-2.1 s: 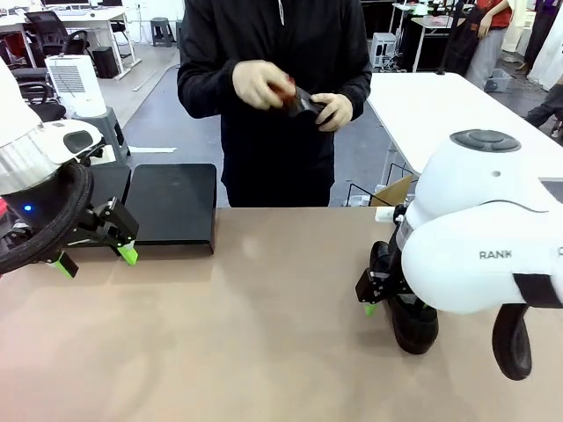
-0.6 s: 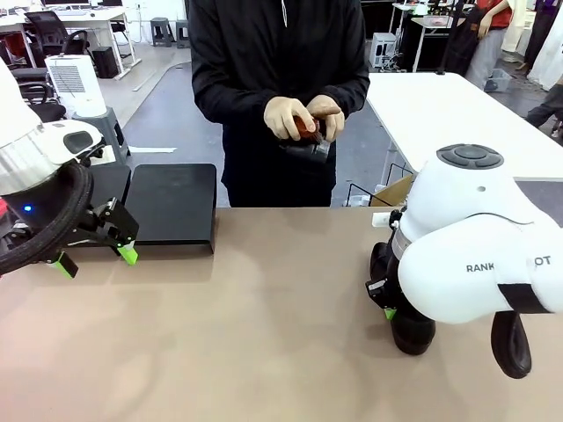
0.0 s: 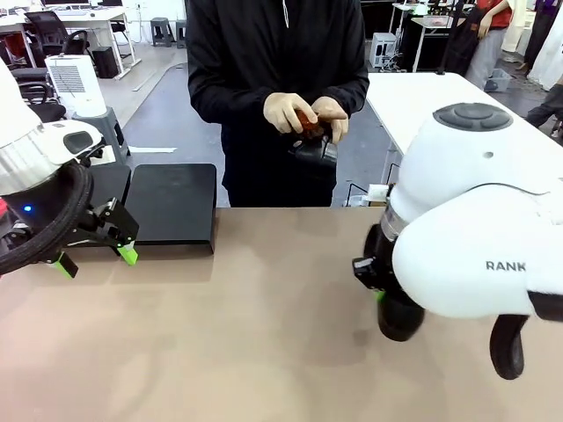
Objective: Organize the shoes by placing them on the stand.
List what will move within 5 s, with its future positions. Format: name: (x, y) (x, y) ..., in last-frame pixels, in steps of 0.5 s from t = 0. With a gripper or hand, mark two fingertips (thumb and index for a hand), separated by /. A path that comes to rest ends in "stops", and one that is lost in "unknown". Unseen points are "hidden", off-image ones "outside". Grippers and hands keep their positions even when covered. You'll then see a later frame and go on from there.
black leather shoe with strap: (393, 283) (276, 315) (268, 320) (261, 326) (256, 329) stops
black lace-up leather shoe: (315, 146) (308, 141) (313, 134) (317, 127) (322, 120) (325, 112) (331, 107) (342, 105) (351, 102) (353, 96) (342, 97)
wooden shoe brush: (307, 122) (309, 122) (304, 118) (300, 115) (301, 109) (309, 98) (315, 91) (319, 87) (321, 84) (317, 82) (310, 82)
hand on the left: (306, 109)/(316, 121) (309, 108)/(319, 120) (307, 107)/(315, 117) (305, 105)/(311, 114) (306, 100)/(311, 108) (312, 90)/(316, 95) (316, 81)/(321, 85) (319, 76)/(326, 79) (321, 72)/(329, 74) (317, 70)/(327, 72) (310, 69)/(319, 72)
hand on the right: (317, 114)/(335, 142) (317, 108)/(330, 136) (320, 106)/(333, 134) (324, 103)/(335, 131) (331, 102)/(337, 128) (342, 101)/(339, 126) (347, 100)/(338, 126) (343, 99)/(335, 128) (339, 97)/(332, 127) (342, 92)/(332, 113) (336, 88)/(311, 109)
robot's left gripper: (131, 262)/(77, 272) (131, 262)/(77, 273) (131, 262)/(77, 273) (131, 262)/(77, 273) (131, 262)/(77, 273) (131, 262)/(77, 273) (131, 262)/(77, 273) (178, 300)/(120, 312) (218, 335)/(161, 342) (238, 328)/(186, 331) (244, 336)/(193, 343)
robot's right gripper: (377, 296)/(375, 296) (267, 334)/(264, 334) (244, 349)/(240, 349) (249, 331)/(222, 329) (266, 323)/(214, 314) (266, 328)/(212, 320) (269, 329)/(215, 324) (387, 325)/(330, 324) (428, 324)/(371, 314) (421, 330)/(363, 323) (421, 330)/(363, 323)

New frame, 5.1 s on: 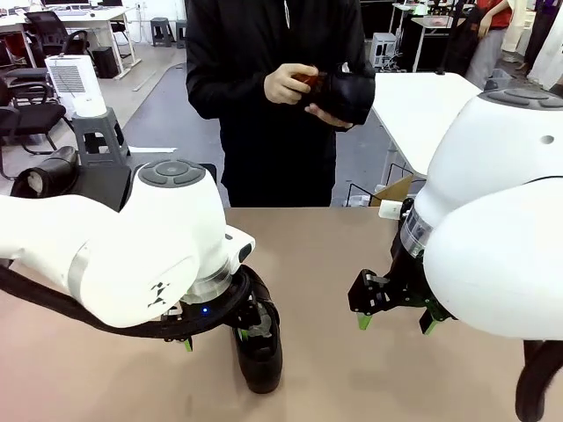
black leather shoe with strap: (256, 329) (256, 329) (255, 329) (243, 320) (195, 272) (179, 263) (133, 207) (107, 189) (101, 183) (92, 182) (95, 189)
black lace-up leather shoe: (340, 98) (348, 103) (355, 109) (362, 111) (363, 111) (358, 107) (365, 99) (366, 100) (354, 107) (362, 110) (363, 114)
wooden shoe brush: (308, 82) (311, 91) (321, 93) (322, 104) (323, 99) (331, 82) (316, 91) (316, 92) (337, 86) (337, 94) (334, 97)
hand on the left: (309, 69)/(318, 72) (317, 75)/(327, 78) (331, 77)/(341, 79) (328, 88)/(340, 92) (331, 81)/(342, 83) (332, 68)/(341, 67) (316, 78)/(326, 81) (318, 78)/(330, 80) (345, 69)/(360, 66) (346, 75)/(359, 76) (342, 77)/(355, 77)
hand on the right: (334, 87)/(306, 108) (339, 89)/(327, 127) (340, 89)/(343, 137) (343, 92)/(354, 138) (347, 93)/(349, 138) (346, 91)/(333, 129) (349, 88)/(336, 120) (352, 89)/(342, 123) (355, 91)/(346, 133) (359, 88)/(358, 135) (352, 90)/(355, 138)
robot's left gripper: (244, 337)/(194, 344) (250, 348)/(209, 355) (243, 352)/(228, 355) (237, 353)/(235, 353) (196, 310)/(193, 310) (139, 272)/(137, 271) (108, 231)/(106, 230) (80, 210)/(79, 210) (79, 207)/(77, 207) (67, 203)/(66, 203) (76, 210)/(74, 210)

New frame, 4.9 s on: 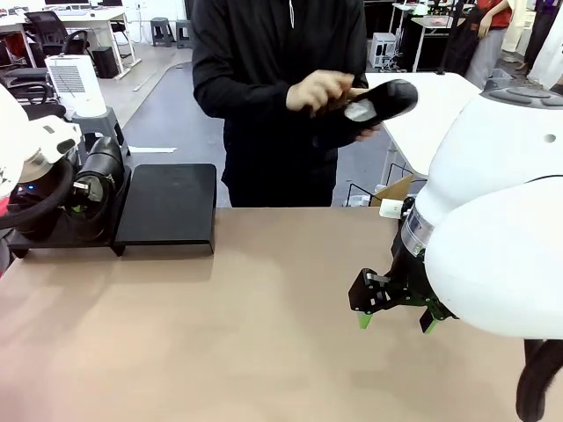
black lace-up leather shoe: (363, 113) (361, 114) (355, 107) (349, 100) (351, 94) (340, 105) (334, 121) (354, 117) (336, 98) (343, 104) (353, 113)
wooden shoe brush: (333, 98) (339, 91) (334, 86) (329, 80) (320, 76) (317, 88) (339, 91) (319, 104) (318, 91) (261, 111) (261, 119)
hand on the left: (341, 78)/(354, 79) (347, 72)/(360, 70) (338, 70)/(350, 69) (329, 67)/(340, 67) (318, 64)/(328, 65) (325, 70)/(337, 69) (348, 73)/(362, 74) (325, 89)/(337, 88) (318, 80)/(326, 89) (263, 96)/(264, 112) (263, 104)/(265, 122)
hand on the right: (351, 91)/(357, 138) (354, 89)/(348, 137) (346, 91)/(335, 127) (339, 93)/(322, 117) (340, 91)/(319, 109) (343, 98)/(332, 136) (347, 104)/(339, 141) (351, 97)/(339, 138) (333, 99)/(317, 116) (342, 102)/(319, 115) (352, 108)/(330, 122)
robot's left gripper: (75, 209)/(74, 209) (74, 211)/(72, 211) (74, 203)/(60, 203) (67, 177)/(36, 175) (62, 177)/(30, 176) (65, 175)/(34, 174) (84, 184)/(50, 188) (86, 187)/(53, 190) (148, 251)/(114, 264) (144, 253)/(110, 268) (146, 254)/(112, 268)
robot's right gripper: (422, 329)/(364, 321) (422, 329)/(364, 321) (422, 329)/(364, 321) (422, 329)/(364, 322) (422, 329)/(364, 322) (422, 329)/(364, 322) (422, 329)/(364, 322) (422, 329)/(364, 322) (422, 329)/(364, 322) (428, 321)/(371, 314) (462, 274)/(412, 270)

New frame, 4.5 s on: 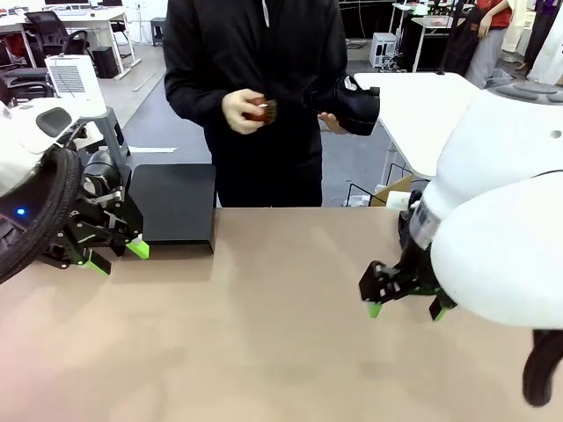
black lace-up leather shoe: (343, 104) (353, 113) (364, 121) (434, 165) (475, 225) (483, 244) stops
wooden shoe brush: (261, 111) (261, 119) (261, 127) (287, 131) (296, 134) (297, 137) (291, 136) (256, 134) (238, 135) (234, 137) (258, 141)
hand on the left: (263, 96)/(264, 112) (263, 104)/(265, 122) (262, 113)/(266, 132) (288, 118)/(290, 137) (298, 121)/(297, 140) (301, 123)/(298, 143) (293, 123)/(291, 143) (254, 121)/(254, 143) (237, 123)/(238, 144) (232, 127)/(235, 148) (255, 130)/(257, 152)
hand on the right: (342, 102)/(319, 115) (352, 108)/(330, 122) (361, 114)/(341, 129) (425, 145)/(439, 152) (463, 201)/(496, 209) (474, 214)/(503, 222) (467, 203)/(489, 215) (340, 202)/(347, 207) (317, 195)/(321, 201) (326, 198)/(332, 206) (333, 200)/(340, 208)
robot's right gripper: (428, 321)/(371, 314) (462, 274)/(412, 270) (462, 272)/(412, 269) (475, 273)/(424, 270) (534, 286)/(480, 282) (531, 290)/(478, 287) (530, 284)/(476, 284) (495, 251)/(449, 256) (486, 236)/(447, 243) (495, 231)/(455, 238) (497, 225)/(458, 229)

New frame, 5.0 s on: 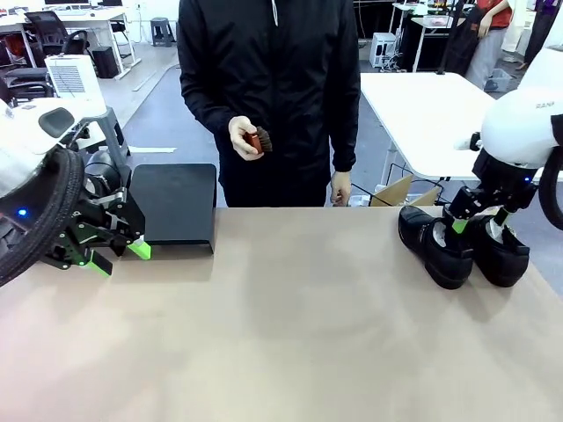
black leather shoe with strap: (435, 247) (435, 247) (435, 247) (435, 247) (435, 247) (434, 244) (396, 230) (391, 243) (350, 271) (309, 299) (286, 318)
robot's right gripper: (497, 225)/(458, 229) (482, 231)/(458, 234) (471, 241)/(451, 243) (467, 250)/(448, 252) (460, 251)/(456, 252) (459, 246)/(457, 246) (419, 237)/(418, 237) (415, 249)/(413, 249) (375, 271)/(373, 271) (306, 322)/(304, 322) (310, 318)/(295, 317)

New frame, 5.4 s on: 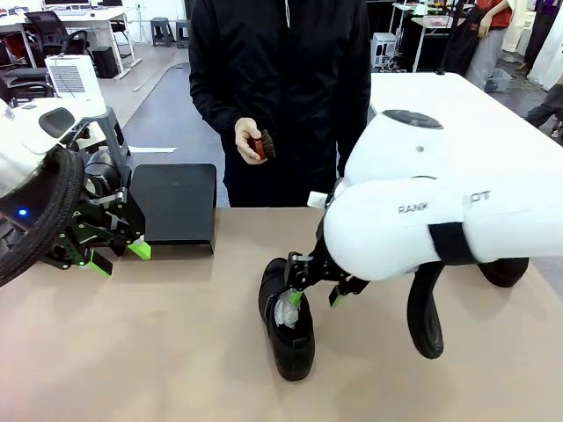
robot's left gripper: (147, 254)/(112, 269) (147, 254)/(112, 268) (147, 254)/(112, 268) (184, 263)/(147, 274) (279, 286)/(239, 296) (292, 292)/(255, 299) (329, 306)/(296, 310) (337, 316)/(304, 321) (335, 321)/(303, 324) (334, 327)/(307, 329) (315, 329)/(313, 329)
robot's right gripper: (330, 303)/(296, 298) (348, 301)/(301, 295) (347, 302)/(299, 296) (429, 285)/(378, 281) (491, 287)/(435, 276) stops

